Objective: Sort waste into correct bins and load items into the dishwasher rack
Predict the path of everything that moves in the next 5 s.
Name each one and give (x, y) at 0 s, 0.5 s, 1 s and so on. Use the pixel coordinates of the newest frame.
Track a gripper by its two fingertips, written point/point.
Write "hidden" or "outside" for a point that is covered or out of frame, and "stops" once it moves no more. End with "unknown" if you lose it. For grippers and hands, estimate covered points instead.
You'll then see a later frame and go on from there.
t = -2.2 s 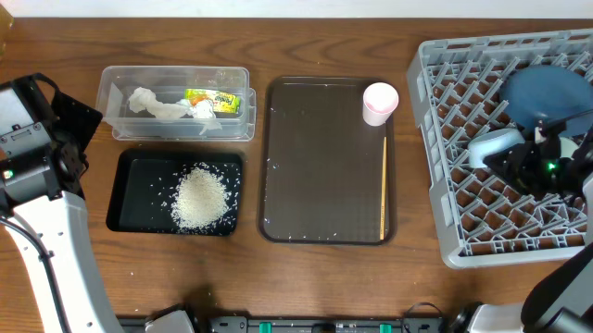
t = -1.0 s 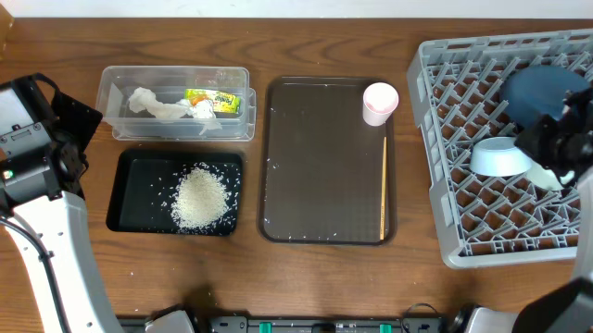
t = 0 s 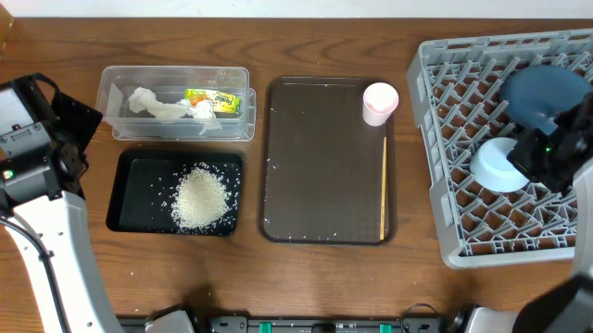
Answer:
robot's right gripper: (517, 161)/(517, 161) (441, 143)/(477, 156) (436, 148)/(467, 152) (430, 159)/(442, 159) (433, 150)/(435, 150) (430, 145)/(433, 145) (429, 146)/(431, 146) (425, 148)/(432, 147) (406, 124)/(451, 127) (382, 67)/(425, 63) (331, 99)/(370, 83)

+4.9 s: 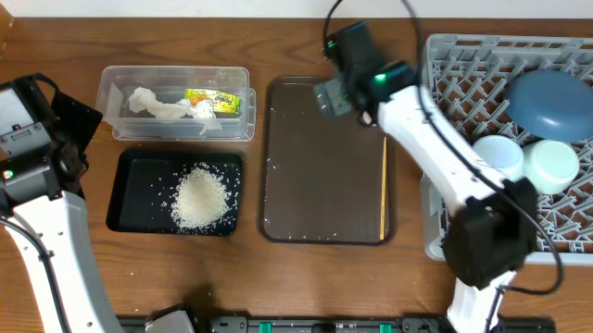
pink cup: (379, 104) hidden hidden hidden hidden hidden (526, 104) (577, 138) hidden hidden (583, 154)
robot's right gripper: (328, 96)/(371, 79) (338, 105)/(368, 94) (349, 112)/(370, 104) (354, 110)/(365, 106) (360, 109)/(360, 109) (422, 64)/(422, 64) (536, 89)/(536, 89) outside outside outside outside

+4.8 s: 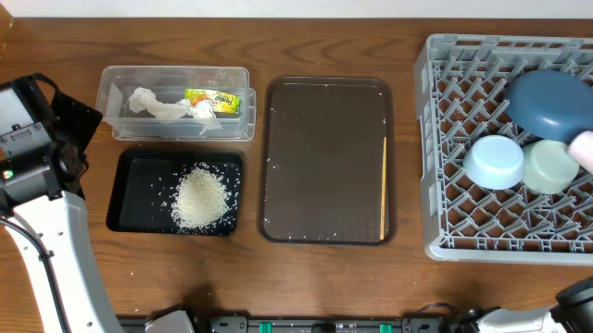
pink cup: (586, 153) (578, 155) (577, 157) (581, 158) (579, 172) (576, 186) (573, 198) (569, 202) stops

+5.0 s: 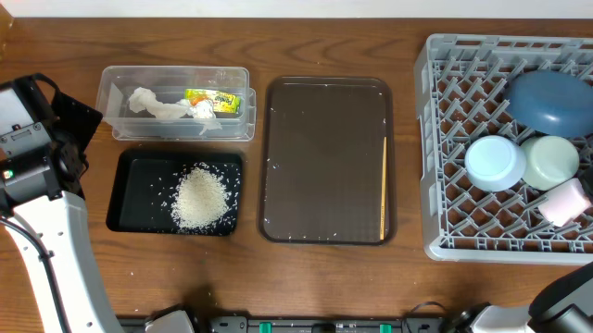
robot's right gripper: outside (591, 187)/(591, 187) outside outside (581, 192)/(581, 192) (571, 176)/(571, 176) (464, 125)/(491, 135) (357, 144)/(394, 139) (332, 152)/(366, 148) (335, 173)/(365, 173) (350, 172)/(383, 172)

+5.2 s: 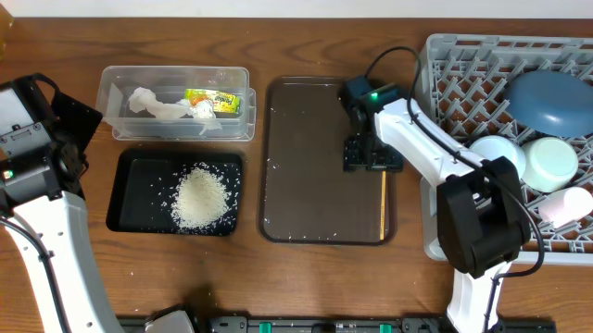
wooden chopsticks: (384, 188) (383, 188) (379, 189) (377, 190) (433, 117) (442, 120) (443, 128) (443, 135) stops
robot's right gripper: (356, 169)/(388, 170) (357, 179)/(389, 181) (359, 181)/(378, 183) (377, 186)/(377, 186) (443, 102)/(443, 102) (447, 94)/(475, 96) (420, 97)/(448, 99) (344, 122)/(383, 119) (366, 169)/(366, 169) (369, 190)/(369, 190) (383, 187)/(383, 187)

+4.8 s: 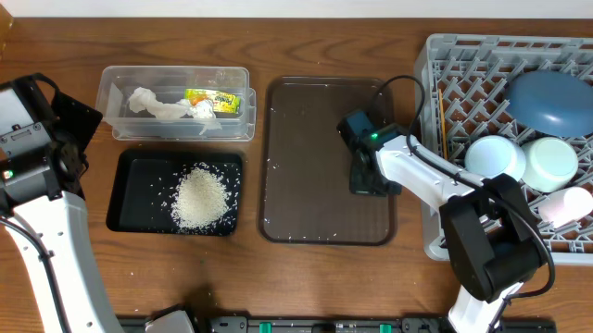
robot's right gripper: (377, 188)/(377, 188) (387, 185)/(387, 185) (389, 186)/(389, 186) (388, 190)/(388, 190) (405, 172)/(432, 179) (392, 198)/(444, 207) (392, 205)/(444, 214) (366, 189)/(411, 189) (394, 204)/(437, 195) (421, 191)/(464, 189) (420, 193)/(469, 186)

